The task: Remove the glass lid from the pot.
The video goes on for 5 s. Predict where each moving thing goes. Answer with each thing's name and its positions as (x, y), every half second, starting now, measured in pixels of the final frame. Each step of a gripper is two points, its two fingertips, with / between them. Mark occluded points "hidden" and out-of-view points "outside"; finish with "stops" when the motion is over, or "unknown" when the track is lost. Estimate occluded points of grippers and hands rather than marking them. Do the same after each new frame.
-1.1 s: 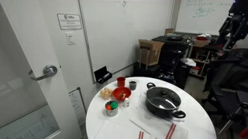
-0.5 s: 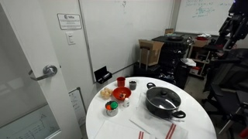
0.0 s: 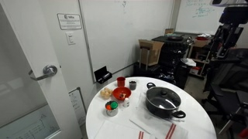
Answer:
glass lid with black knob: (164, 98) (164, 98) (164, 98) (164, 98) (164, 98) (164, 98) (164, 98) (163, 98) (163, 97) (162, 94) (160, 92)
gripper: (212, 51)/(218, 56) (191, 58)/(191, 63) (176, 67)/(174, 73) (169, 76)/(167, 81) (168, 83)/(165, 89) (167, 87)/(164, 93) (166, 89)/(162, 95) (164, 91)/(162, 94) (164, 91)/(162, 94) (165, 88)/(163, 91) (164, 84)/(162, 87)

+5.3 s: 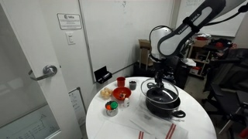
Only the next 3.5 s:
glass lid with black knob: (160, 91) (154, 94) (149, 98) (150, 104) (147, 119) (144, 125) (143, 129) (141, 133)
gripper: (160, 83)/(158, 87) (153, 85)/(152, 90) (147, 88)/(147, 95) (147, 92)/(148, 99) (144, 110)/(145, 117) (141, 118)/(142, 125) (139, 124)/(140, 131) (135, 118)/(137, 131)

